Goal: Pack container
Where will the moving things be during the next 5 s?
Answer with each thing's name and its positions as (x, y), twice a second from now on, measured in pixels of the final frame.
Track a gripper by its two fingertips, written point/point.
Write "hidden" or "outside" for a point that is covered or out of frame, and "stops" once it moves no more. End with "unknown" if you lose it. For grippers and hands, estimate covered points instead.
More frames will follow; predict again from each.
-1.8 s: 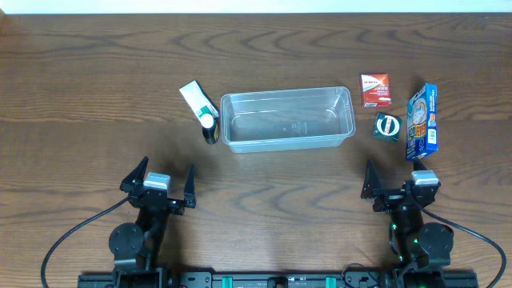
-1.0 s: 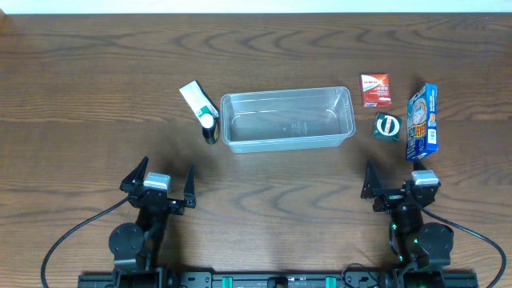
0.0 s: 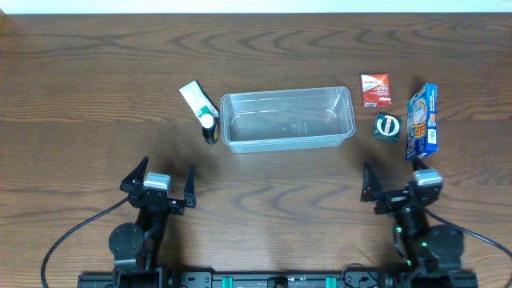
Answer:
blue carton: (422, 122) (422, 122) (422, 122) (422, 122) (422, 122) (422, 122) (421, 122) (424, 117) (400, 106) (327, 99) (294, 102)
robot's right gripper: (369, 161)/(413, 156) (385, 120)/(433, 118) (405, 120)/(455, 126) (436, 120)/(476, 134) (430, 114)/(457, 120) (418, 117)/(441, 120) (416, 121)/(432, 123) (421, 121)/(428, 122) (419, 84)/(424, 84) (316, 85)/(318, 83) (295, 104)/(295, 103)

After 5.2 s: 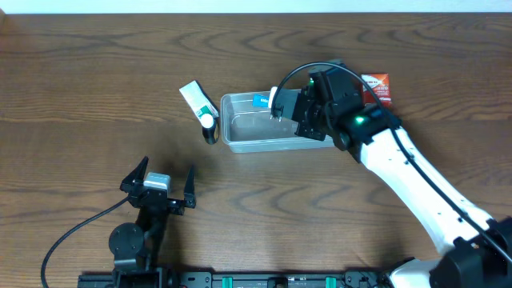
blue carton: (292, 106) (298, 112) (301, 112) (298, 111) (300, 111) (301, 114) (301, 119) stops
robot's right gripper: (293, 108)/(293, 108) (306, 112)/(306, 112) (305, 109)/(305, 109) (304, 109)/(304, 109) (305, 109)/(305, 109) (303, 124)/(307, 93) (304, 110)/(313, 76) (302, 105)/(309, 89) (285, 90)/(285, 90) (296, 102)/(296, 102) (395, 103)/(400, 104)

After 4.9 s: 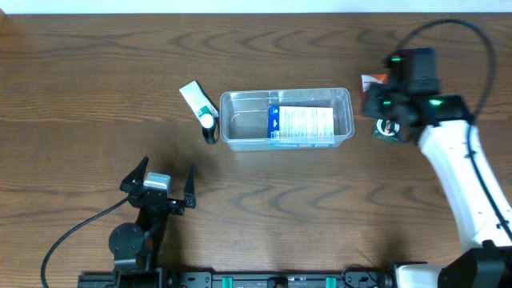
small red and white box: (375, 90) (375, 90) (375, 90) (375, 90) (375, 90) (375, 90) (375, 90) (377, 88) (363, 73) (316, 70) (237, 115)
robot's right gripper: (374, 99)/(374, 99) (401, 92)/(420, 101) (380, 79)/(411, 86) (362, 84)/(394, 85) (362, 81)/(392, 82) (361, 82)/(390, 83) (361, 88)/(386, 88) (367, 87)/(383, 87) (381, 58)/(401, 59) (283, 70)/(303, 67) (221, 114)/(239, 110)

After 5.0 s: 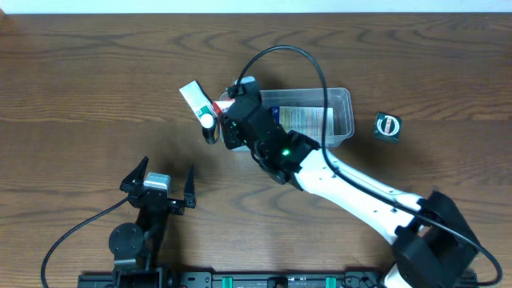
small red and white box: (232, 118) (242, 118) hidden hidden hidden hidden hidden (248, 126) stops
robot's right gripper: (221, 115)/(239, 111) (236, 114)/(254, 113) (239, 114)/(259, 113) (240, 119)/(259, 119) (235, 120)/(263, 121) (237, 119)/(263, 119) (246, 123)/(246, 123) (251, 114)/(251, 114) (254, 116)/(254, 116) (266, 111)/(266, 111) (248, 119)/(248, 119)

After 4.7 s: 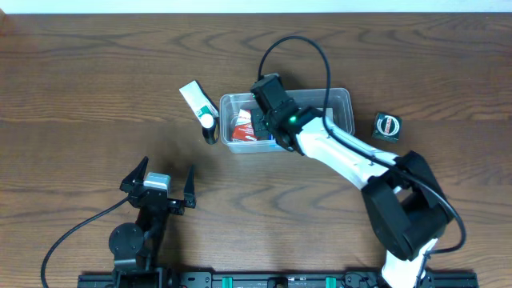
robot's right gripper: (263, 115)/(263, 115) (238, 118)/(238, 118) (244, 121)/(244, 121) (261, 120)/(261, 120) (267, 121)/(267, 121) (265, 124)/(265, 124) stops

